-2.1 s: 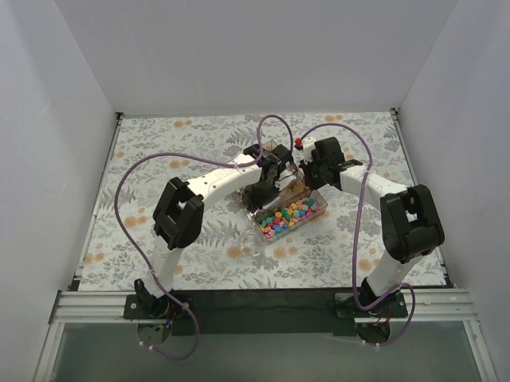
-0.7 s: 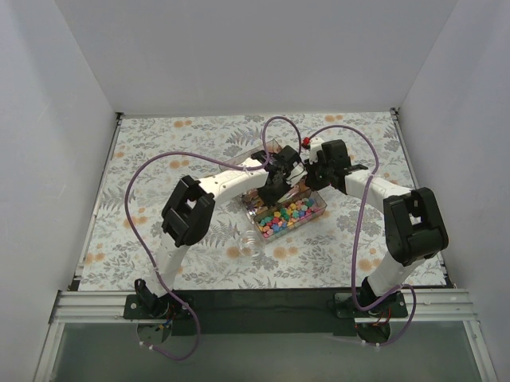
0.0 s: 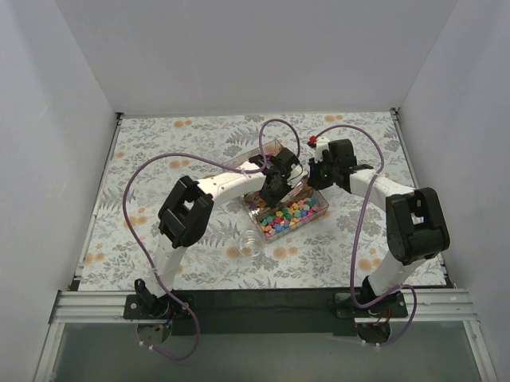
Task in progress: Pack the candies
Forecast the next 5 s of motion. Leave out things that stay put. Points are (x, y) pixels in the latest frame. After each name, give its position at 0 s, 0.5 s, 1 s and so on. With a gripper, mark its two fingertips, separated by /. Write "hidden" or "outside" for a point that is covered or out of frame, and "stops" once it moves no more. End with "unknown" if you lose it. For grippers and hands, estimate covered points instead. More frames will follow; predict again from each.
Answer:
metal scoop: (287, 194) (290, 192) (290, 189) (277, 194) (261, 204) (242, 223) (227, 238) (232, 246) (242, 243) (250, 242) (249, 241)
robot's left gripper: (272, 206)/(273, 208) (275, 202)/(277, 204) (277, 198)/(279, 200) (269, 195)/(270, 197) (238, 213)/(240, 216) (220, 231)/(221, 234) (203, 240)/(204, 243) (205, 242)/(205, 245) (210, 237)/(210, 241) (217, 232)/(217, 235) (215, 233)/(215, 236)
robot's right gripper: (308, 183)/(308, 183) (313, 181)/(313, 181) (312, 178)/(317, 177) (314, 169)/(327, 165) (310, 176)/(324, 169) (301, 202)/(314, 196) (302, 204)/(315, 198) stops

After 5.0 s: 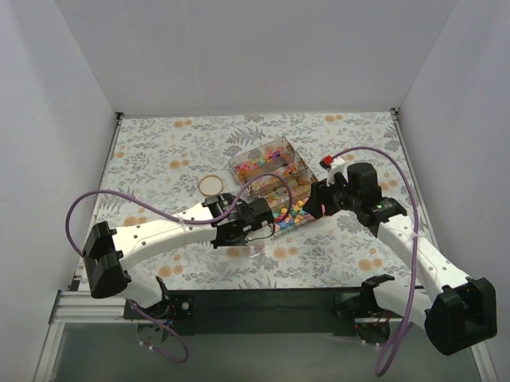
metal scoop: (249, 241) (258, 225) (266, 214) (266, 208) (265, 203) (263, 197) (265, 194) (265, 193) (263, 196) (265, 196) (271, 196)
robot's left gripper: (215, 232)/(215, 236) (235, 223)/(236, 226) (248, 218)/(248, 221) (249, 215)/(250, 218) (250, 203)/(252, 206) (251, 197)/(253, 200) (256, 189)/(257, 192) (255, 189)/(256, 191) (251, 192)/(252, 195) (251, 193)/(252, 195) (259, 196)/(260, 198)
robot's right gripper: (303, 206)/(315, 200) (287, 206)/(295, 199) (283, 208)/(290, 204) (284, 208)/(289, 206) (293, 189)/(302, 187) (312, 169)/(324, 166) (313, 172)/(321, 169) (313, 172)/(314, 171) stops

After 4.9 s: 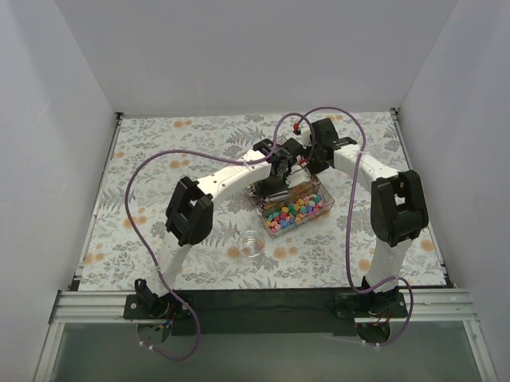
metal scoop: (272, 196) (269, 198) (269, 199) (269, 200) (270, 200) (276, 199) (280, 197) (285, 195) (290, 192) stops
robot's left gripper: (258, 196)/(259, 198) (256, 195)/(257, 198) (254, 198)/(255, 200) (254, 200)/(255, 203) (256, 200)/(257, 202) (261, 201)/(262, 204) (267, 201)/(268, 203) (272, 204)/(273, 206) (273, 202)/(274, 205) (278, 195)/(279, 197) (273, 194)/(275, 196)

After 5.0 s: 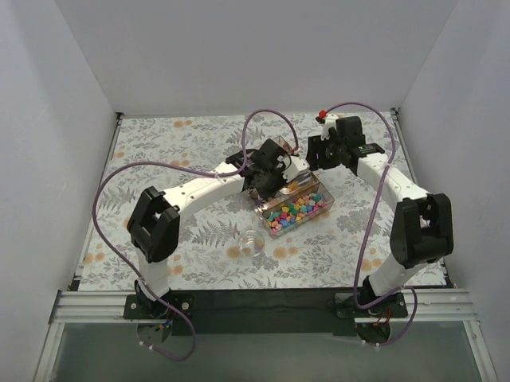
metal scoop: (288, 189) (264, 202) (234, 232) (232, 247) (242, 242) (246, 246) (248, 247) (250, 243) (262, 223) (270, 213) (270, 210)
robot's left gripper: (272, 193)/(274, 196) (238, 212)/(239, 214) (210, 234)/(211, 237) (206, 243)/(206, 246) (212, 236)/(213, 239) (212, 234)/(212, 237) (212, 237)/(212, 240) (212, 233)/(212, 236) (236, 222)/(237, 225) (250, 217)/(251, 220) (254, 215)/(255, 217)
robot's right gripper: (304, 165)/(316, 162) (308, 180)/(322, 177) (309, 191)/(323, 188) (310, 195)/(324, 192) (310, 199)/(324, 195) (311, 201)/(325, 198) (310, 203)/(323, 200) (303, 204)/(314, 201) (290, 198)/(299, 195) (287, 204)/(292, 204) (287, 208)/(290, 208)

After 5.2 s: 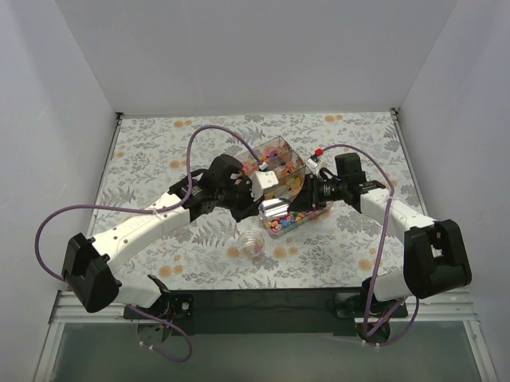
metal scoop: (270, 209) (267, 200) (262, 189) (264, 190) (267, 193) (271, 195) (268, 193) (264, 199) (271, 198) (278, 195) (283, 193)
robot's left gripper: (258, 210)/(259, 213) (255, 200)/(256, 202) (254, 186)/(255, 188) (255, 187)/(256, 189) (255, 192)/(256, 194) (263, 190)/(264, 193) (258, 189)/(258, 191) (251, 196)/(252, 199) (259, 197)/(259, 199) (268, 195)/(268, 197) (272, 197)/(273, 199)
robot's right gripper: (287, 208)/(290, 209) (289, 197)/(295, 197) (310, 173)/(320, 172) (312, 176)/(317, 175) (311, 176)/(311, 176) stops

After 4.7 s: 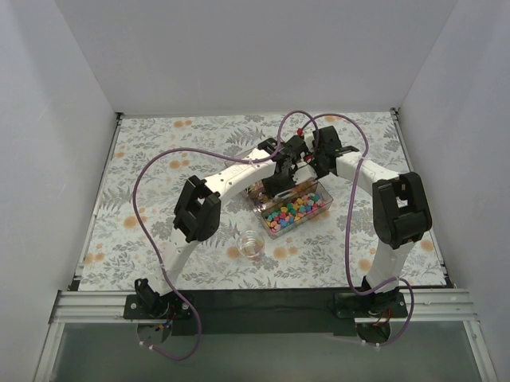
metal scoop: (281, 193) (284, 193) (286, 193) (288, 193) (289, 192) (288, 191) (280, 194) (264, 202) (247, 212) (231, 232) (226, 240)
robot's left gripper: (270, 197)/(271, 199) (273, 197)/(274, 199) (277, 197)/(278, 199) (277, 199)/(278, 201) (278, 199)/(279, 201) (276, 193)/(278, 195) (267, 198)/(268, 200) (252, 198)/(253, 201) (229, 217)/(229, 220) (212, 235)/(213, 238) (208, 242)/(208, 245)
robot's right gripper: (309, 176)/(309, 176) (309, 174)/(309, 174) (309, 174)/(309, 174) (309, 174)/(309, 174) (309, 174)/(309, 174) (304, 176)/(309, 174) (301, 174)/(313, 170) (303, 173)/(315, 169) (306, 188)/(319, 184) (308, 192)/(321, 188) (309, 193)/(322, 189)

